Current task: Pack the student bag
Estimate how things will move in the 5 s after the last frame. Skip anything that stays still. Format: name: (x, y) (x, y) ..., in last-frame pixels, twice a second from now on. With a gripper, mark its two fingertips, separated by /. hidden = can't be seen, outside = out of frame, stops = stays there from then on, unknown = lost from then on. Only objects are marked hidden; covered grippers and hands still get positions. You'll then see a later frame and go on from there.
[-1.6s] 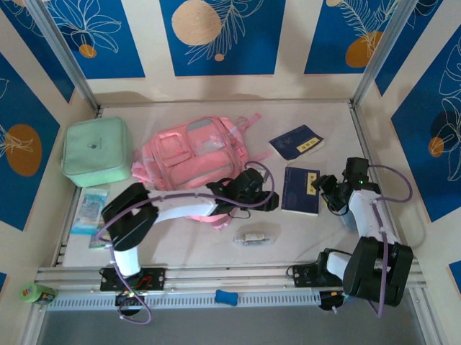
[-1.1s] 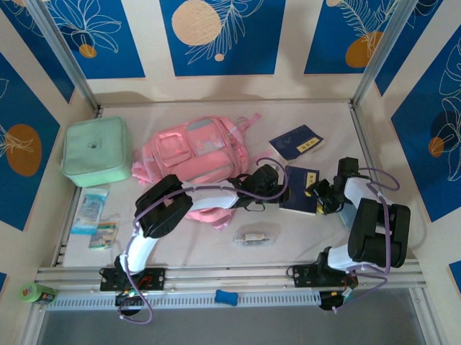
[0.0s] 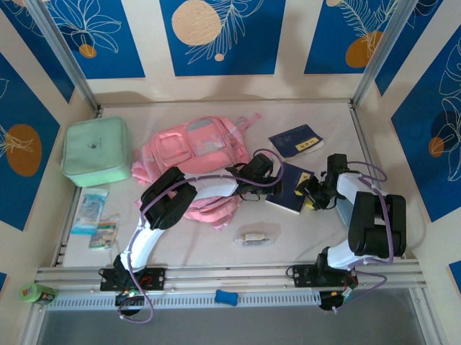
navy book with yellow label: (290, 188) (289, 186) (286, 183) (277, 175) (268, 167) (260, 161) (257, 159) (257, 156) (253, 159) (260, 166) (269, 172)
robot's left gripper: (269, 189)/(279, 189) (269, 189)/(279, 189) (269, 189)/(279, 189) (263, 184)/(277, 184) (246, 173)/(259, 167) (252, 160)/(256, 158) (249, 159)/(250, 159) (249, 157)/(250, 156) (243, 160)/(244, 160) (216, 164)/(228, 167) (208, 186)/(219, 195)
robot's right gripper: (298, 194)/(306, 203) (294, 189)/(302, 197) (296, 190)/(298, 191) (302, 187)/(302, 187) (289, 173)/(289, 173) (277, 172)/(277, 172) (272, 169)/(280, 174) (260, 167)/(265, 174) (262, 171)/(263, 172) (272, 176)/(273, 177) (278, 181)/(279, 182)

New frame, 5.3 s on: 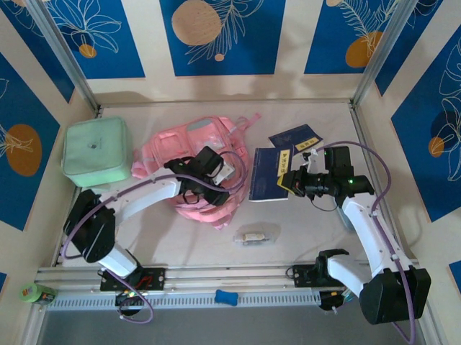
navy book with yellow label: (270, 174) (272, 175) (254, 184) (236, 188) (218, 178) (207, 172) (205, 164) (203, 158) hidden hidden hidden
robot's left gripper: (214, 188)/(223, 197) (221, 191)/(221, 191) (214, 166)/(214, 166) (209, 151)/(209, 151) (205, 146)/(205, 146) (205, 145)/(205, 146) (205, 145)/(205, 145) (203, 146)/(204, 146) (207, 171)/(207, 171) (219, 191)/(230, 194) (234, 192)/(245, 194)
robot's right gripper: (280, 183)/(281, 183) (281, 184)/(282, 185) (274, 190)/(275, 191) (241, 194)/(242, 195) (215, 172)/(220, 175) (225, 182)/(229, 184) (223, 183)/(223, 183) (223, 178)/(223, 178) (252, 178)/(261, 180) (275, 173)/(289, 181) (274, 166)/(291, 177)

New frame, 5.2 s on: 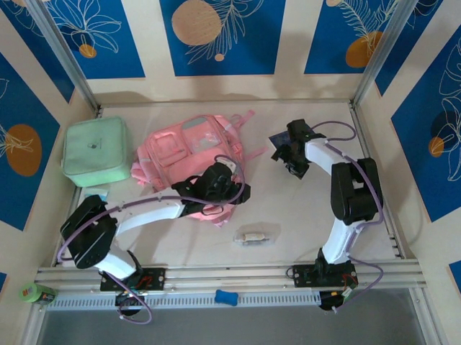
navy book with yellow label: (296, 142) (297, 143) (297, 144) (297, 144) (297, 144) (301, 147) (297, 166) (292, 190) (291, 189) (290, 188) (289, 186)
robot's left gripper: (237, 189)/(248, 191) (242, 184)/(254, 187) (242, 184)/(255, 187) (242, 184)/(255, 187) (243, 183)/(257, 186) (243, 183)/(257, 186) (244, 182)/(258, 185) (265, 185)/(276, 187) (270, 191)/(279, 193) stops
robot's right gripper: (278, 161)/(295, 173) (281, 149)/(296, 160) (296, 162)/(311, 171) (294, 155)/(305, 164) (294, 160)/(300, 165) (303, 163)/(303, 163) (301, 189)/(301, 190) (298, 204)/(305, 211) (294, 197)/(303, 208) (291, 191)/(298, 199) (294, 192)/(298, 196)

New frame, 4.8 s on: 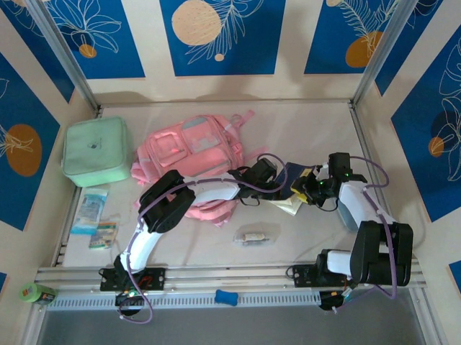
navy book with yellow label: (289, 186) (290, 186) (292, 186) (268, 169) (250, 161) (246, 154) (249, 149) (254, 142) (248, 143) (252, 150) (262, 162)
robot's left gripper: (269, 193)/(277, 194) (269, 193)/(276, 194) (257, 187)/(270, 189) (228, 170)/(243, 165) (229, 166)/(243, 159) (230, 160)/(236, 157) (235, 157)/(236, 156) (240, 149)/(241, 149) (235, 152)/(236, 151) (224, 162)/(233, 161) (201, 173)/(218, 182)
robot's right gripper: (293, 189)/(298, 195) (296, 192)/(298, 195) (298, 188)/(298, 188) (282, 171)/(282, 171) (262, 167)/(262, 167) (263, 168)/(263, 168) (263, 169)/(268, 171) (254, 163)/(260, 171) (257, 164)/(258, 165) (262, 169)/(263, 169) (269, 179)/(270, 179)

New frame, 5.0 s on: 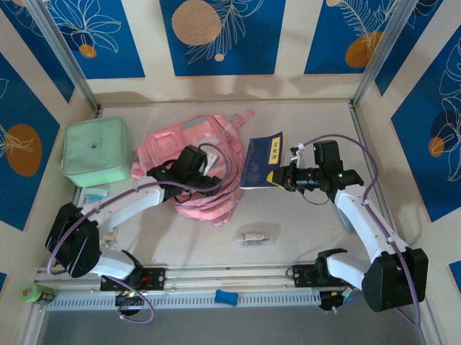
navy book with yellow label: (262, 162) (263, 164) (264, 165) (239, 169) (215, 173) (207, 172) (205, 171) hidden hidden hidden hidden
robot's left gripper: (200, 173)/(218, 183) (203, 173)/(217, 185) (211, 175)/(212, 176) (201, 146)/(202, 147) (200, 143)/(200, 144) (199, 141)/(200, 142) (200, 143)/(201, 143) (203, 147)/(203, 147) (182, 164)/(196, 165) (145, 188)/(156, 180) (148, 185)/(155, 178)
robot's right gripper: (269, 179)/(270, 179) (270, 181)/(271, 181) (270, 181)/(271, 182) (260, 193)/(261, 194) (222, 187)/(223, 188) (217, 180)/(224, 182) (217, 196)/(218, 196) (226, 183)/(226, 183) (243, 199)/(249, 199) (229, 213)/(236, 212) (229, 213)/(235, 213)

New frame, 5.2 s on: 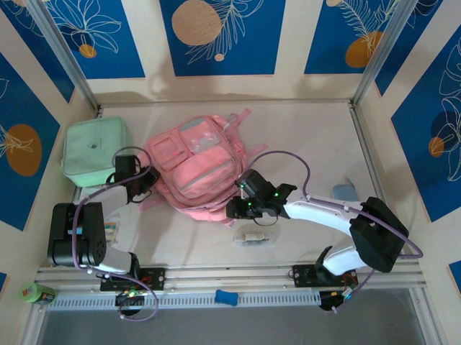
pink backpack: (196, 166) (199, 165) (210, 159) stops
robot's left gripper: (151, 180)/(156, 174) (161, 176)/(161, 176) (187, 182)/(188, 182) (192, 186)/(192, 186) (195, 187)/(195, 187) (195, 186)/(195, 186) (196, 186)/(196, 185) (193, 185)/(193, 184) (188, 183)/(188, 182) (187, 183)/(187, 182) (182, 177)/(182, 177)
robot's right gripper: (229, 212)/(236, 212) (236, 197)/(242, 197) (259, 160)/(268, 163) (240, 201)/(251, 199) (209, 206)/(219, 203) (208, 197)/(215, 196) (211, 195)/(215, 194) (222, 200)/(222, 200) (247, 202)/(247, 202) (241, 204)/(245, 202) (252, 198)/(252, 198)

